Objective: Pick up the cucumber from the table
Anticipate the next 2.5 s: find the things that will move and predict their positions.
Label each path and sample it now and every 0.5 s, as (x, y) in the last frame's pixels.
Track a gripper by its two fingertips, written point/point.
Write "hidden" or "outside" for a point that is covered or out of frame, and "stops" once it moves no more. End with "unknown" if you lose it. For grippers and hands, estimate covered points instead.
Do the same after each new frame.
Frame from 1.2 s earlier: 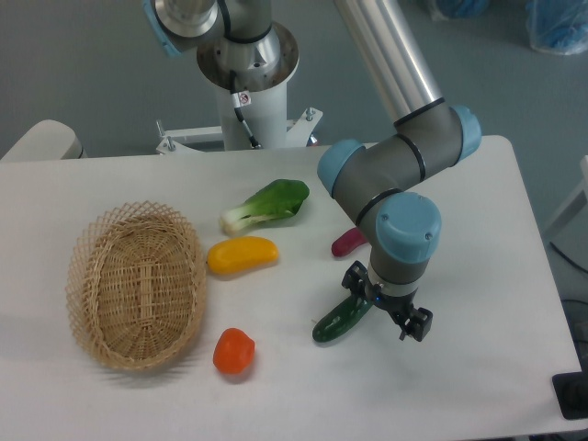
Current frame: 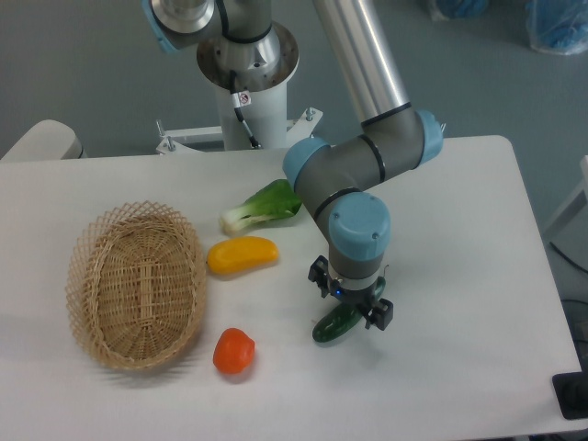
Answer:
dark green cucumber: (351, 311) (348, 308) (345, 306) (346, 303) (364, 304) (383, 309)
robot gripper: (334, 297)/(367, 321) (329, 304)/(358, 324) (325, 311)/(349, 327) (325, 318)/(345, 329) (341, 321)/(363, 332) (363, 326)/(385, 336)

